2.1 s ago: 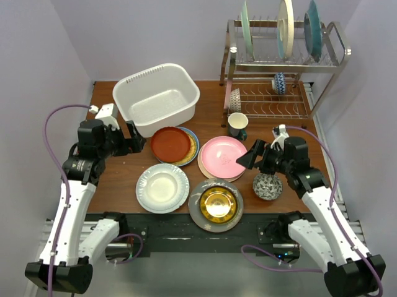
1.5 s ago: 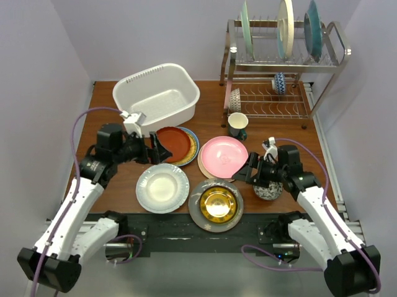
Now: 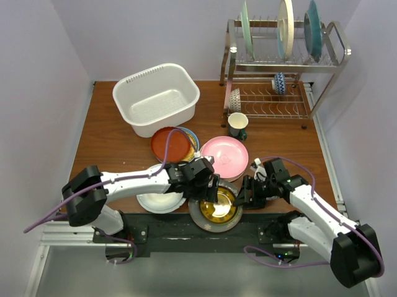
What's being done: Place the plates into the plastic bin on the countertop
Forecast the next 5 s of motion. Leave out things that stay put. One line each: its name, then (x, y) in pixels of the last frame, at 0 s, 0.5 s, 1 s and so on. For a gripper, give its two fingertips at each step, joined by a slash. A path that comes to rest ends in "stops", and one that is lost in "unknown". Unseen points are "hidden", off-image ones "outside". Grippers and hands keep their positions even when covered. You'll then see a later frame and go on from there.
small yellow patterned plate: (218, 204) (218, 204) (221, 205) (221, 205) (221, 204) (221, 203) (222, 203) (220, 200) (216, 194) (202, 188) (207, 167)
robot's left gripper: (199, 199)/(217, 201) (198, 205)/(215, 207) (203, 208)/(215, 209) (202, 208)/(211, 209) (203, 206)/(208, 206) (205, 205)/(209, 204) (207, 207)/(209, 207) (209, 206)/(209, 206) (203, 198)/(204, 198) (183, 195)/(184, 195) (193, 169)/(193, 169)
robot's right gripper: (233, 204)/(242, 208) (233, 205)/(240, 208) (233, 206)/(239, 209) (233, 207)/(238, 209) (233, 207)/(238, 209) (233, 208)/(238, 209) (235, 209)/(237, 210) (232, 207)/(239, 209) (230, 196)/(237, 198) (235, 198)/(244, 200) (235, 200)/(244, 202)

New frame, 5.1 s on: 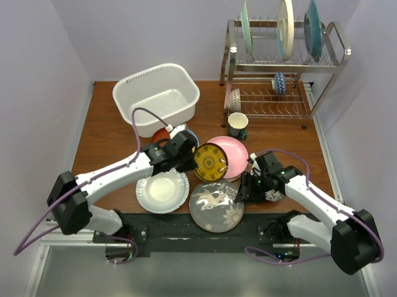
small yellow patterned plate: (210, 162) (220, 155) (226, 157) stops
gray reindeer plate: (216, 205) (216, 205) (216, 205) (216, 205) (216, 205) (217, 205) (218, 206) (220, 206) (224, 206) (227, 206) (227, 207)
robot's left gripper: (196, 166)/(196, 166) (206, 158)/(207, 158) (212, 159)/(213, 159) (202, 160)/(218, 158) (190, 155)/(208, 152) (186, 198)/(203, 197) (190, 218)/(206, 216) (197, 222)/(210, 220) (205, 218)/(206, 218) (206, 216)/(206, 216) (204, 221)/(204, 221)

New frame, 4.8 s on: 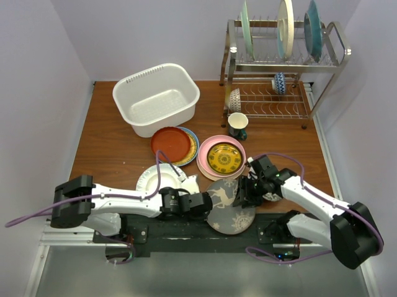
gray reindeer plate: (229, 207) (226, 211) (224, 218) (221, 220) (216, 218) (214, 217) (216, 218) (214, 216) stops
robot's left gripper: (205, 218)/(205, 218) (195, 227)/(195, 227) (195, 228)/(195, 228) (196, 227)/(196, 227) (189, 229)/(191, 228) (188, 228)/(194, 227) (190, 228)/(195, 226) (189, 225)/(193, 225) (184, 218)/(189, 218) (186, 217)/(191, 218) (186, 220)/(192, 220)
robot's right gripper: (234, 205)/(242, 206) (229, 195)/(241, 197) (232, 199)/(243, 201) (236, 205)/(241, 206) (231, 199)/(232, 199) (232, 199)/(233, 199) (235, 203)/(236, 203) (234, 203)/(235, 203) (232, 202)/(232, 202) stops

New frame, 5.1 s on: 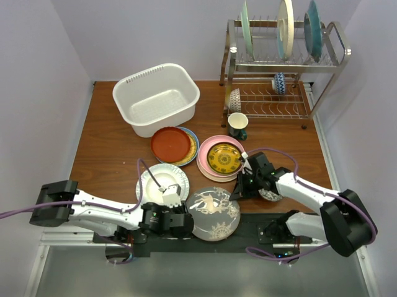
gray reindeer plate: (213, 213) (214, 212) (215, 211) (216, 210) (217, 209) (223, 205) (230, 204) (238, 208) stops
robot's left gripper: (187, 221)/(193, 220) (188, 220)/(193, 219) (192, 215)/(197, 216) (192, 212)/(197, 213) (193, 211)/(198, 212) (213, 202)/(216, 202) (217, 202)/(222, 201) (217, 214)/(221, 213) (220, 213)/(221, 213) (207, 213)/(219, 210) (212, 214)/(220, 213)
robot's right gripper: (231, 200)/(231, 200) (230, 201)/(231, 201) (233, 200)/(234, 200) (233, 200)/(235, 201) (233, 200)/(235, 200) (234, 195)/(238, 195) (233, 195)/(237, 195) (224, 197)/(228, 198) stops

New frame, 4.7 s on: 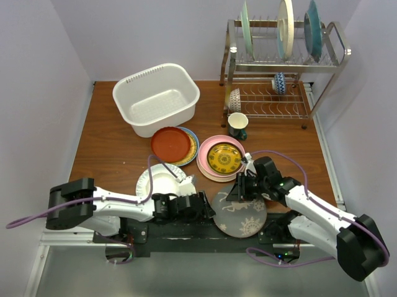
gray reindeer plate: (239, 210) (240, 210) (243, 208) (236, 207) (220, 206) (204, 196) (199, 175) (195, 140) (189, 107) (174, 91) (163, 83)
black and white patterned bowl: (272, 187) (273, 187) (276, 185) (279, 184) stops
robot's left gripper: (204, 215)/(215, 213) (215, 215)/(222, 214) (228, 210)/(228, 210) (220, 209)/(220, 209) (203, 212)/(203, 212) (186, 202)/(186, 202) (183, 182)/(183, 182) (181, 143)/(181, 143) (174, 114)/(174, 114) (160, 99)/(160, 99) (151, 92)/(151, 92)
robot's right gripper: (226, 199)/(230, 199) (226, 199)/(230, 200) (226, 199)/(230, 200) (222, 197)/(232, 198) (220, 189)/(232, 189) (220, 186)/(231, 186) (221, 193)/(233, 194) (223, 202)/(234, 203) stops

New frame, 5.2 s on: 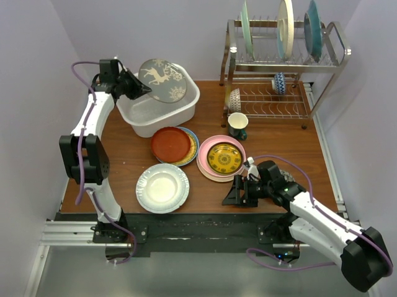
gray reindeer plate: (163, 81) (162, 90) (163, 102) (164, 107) (164, 109) stops
robot's left gripper: (150, 89)/(150, 89) (149, 95)/(149, 95) (152, 108)/(152, 108) (149, 111)/(156, 105) (142, 109)/(155, 99) (137, 86)/(154, 75) (175, 127)/(193, 122) (192, 146)/(209, 143) (201, 151)/(216, 148) (206, 153)/(219, 151) (212, 155)/(219, 154)
robot's right gripper: (222, 203)/(234, 206) (222, 203)/(234, 206) (222, 204)/(234, 206) (222, 204)/(235, 206) (223, 204)/(235, 206) (224, 204)/(236, 206) (224, 201)/(236, 203) (225, 190)/(239, 193) (235, 170)/(248, 177) stops

